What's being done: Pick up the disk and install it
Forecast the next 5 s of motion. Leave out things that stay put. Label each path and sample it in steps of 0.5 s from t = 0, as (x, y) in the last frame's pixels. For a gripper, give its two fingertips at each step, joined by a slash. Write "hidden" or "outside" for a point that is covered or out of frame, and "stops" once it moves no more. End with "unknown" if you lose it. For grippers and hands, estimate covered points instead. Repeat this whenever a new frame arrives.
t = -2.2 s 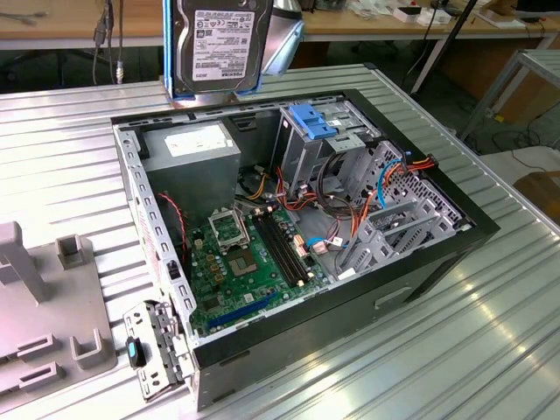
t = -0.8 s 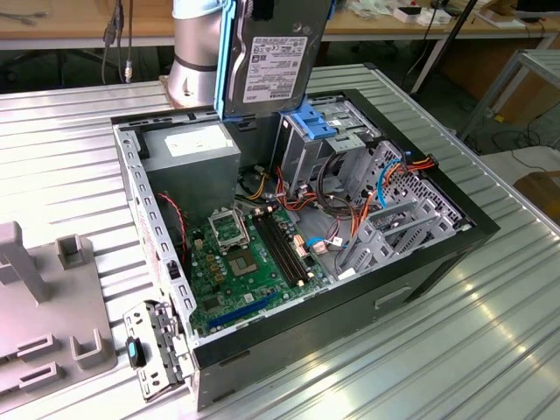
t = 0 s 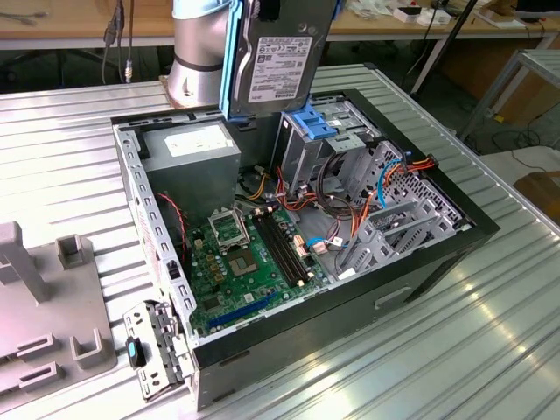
hard disk in blue caddy: (277, 52) (286, 52) (292, 53) (294, 53) (294, 53) (294, 53) (295, 53) (301, 59) (308, 66) (315, 73) (323, 84)
gripper: (257, 6)/(269, 19) (267, 6)/(279, 20) (277, 8)/(289, 21) (277, 8)/(290, 22) (277, 8)/(290, 22) (277, 8)/(290, 22) (277, 8)/(290, 22) (283, 15)/(296, 28) (290, 22)/(304, 36) (296, 28)/(311, 43) (306, 39)/(321, 54)

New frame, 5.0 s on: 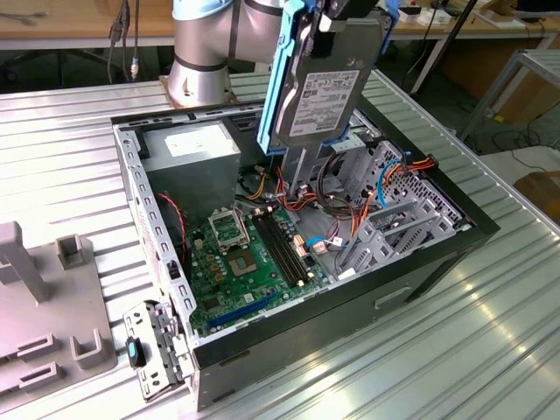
hard disk in blue caddy: (323, 84) (331, 93) (338, 96) (343, 95) (348, 99) (355, 103) (368, 102) (379, 104) (387, 111) (393, 118) (397, 124)
gripper: (306, 39)/(321, 54) (313, 49)/(329, 65) (319, 54)/(335, 70) (324, 54)/(341, 70) (327, 56)/(344, 73) (335, 61)/(353, 78) (349, 62)/(367, 79) (364, 64)/(382, 80) (371, 70)/(389, 86) (379, 78)/(398, 95) (386, 86)/(406, 103)

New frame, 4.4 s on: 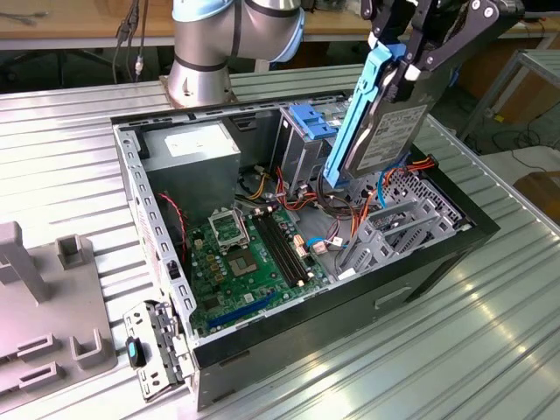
hard disk in blue caddy: (392, 117) (396, 123) (400, 127) (401, 128) (402, 128) (404, 128) (412, 128) (420, 128) (428, 129) (433, 130) (434, 133)
gripper: (377, 76)/(396, 93) (385, 84)/(404, 102) (388, 88)/(408, 106) (389, 89)/(409, 107) (389, 89)/(409, 107) (391, 89)/(411, 107) (409, 87)/(429, 104) (419, 88)/(439, 105) (428, 89)/(448, 106) (431, 93)/(451, 109) (431, 96)/(450, 112)

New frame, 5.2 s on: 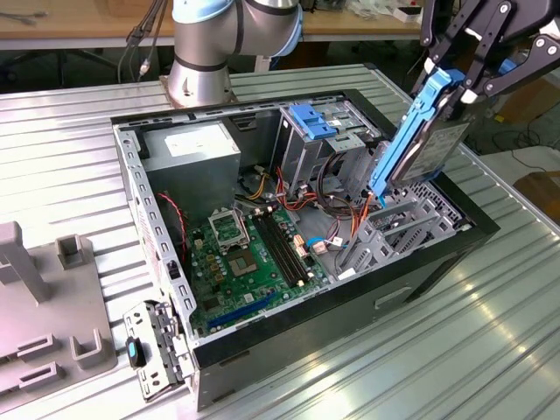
hard disk in blue caddy: (434, 134) (433, 140) (434, 146) (435, 153) (436, 159) (433, 165) (431, 171) (428, 175) stops
gripper: (430, 97)/(450, 113) (429, 104)/(448, 120) (431, 110)/(449, 126) (432, 120)/(450, 137) (432, 125)/(450, 141) (430, 130)/(448, 146) (428, 137)/(445, 153) (426, 141)/(443, 157) stops

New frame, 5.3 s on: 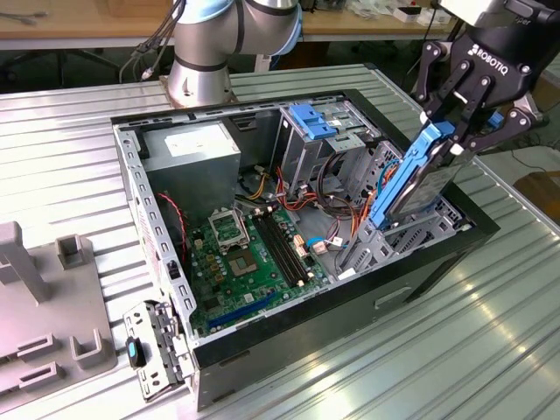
hard disk in blue caddy: (427, 176) (427, 177) (426, 178) (426, 178) (426, 179) (426, 180) (426, 181) (424, 183) (423, 185) (422, 188) (420, 190)
gripper: (426, 143)/(442, 159) (425, 144)/(441, 160) (424, 145)/(440, 162) (424, 147)/(440, 164) (423, 148)/(439, 165) (424, 147)/(441, 163) (424, 148)/(440, 164) (422, 151)/(438, 167) (421, 153)/(437, 169) (419, 155)/(434, 172) (417, 159)/(432, 175)

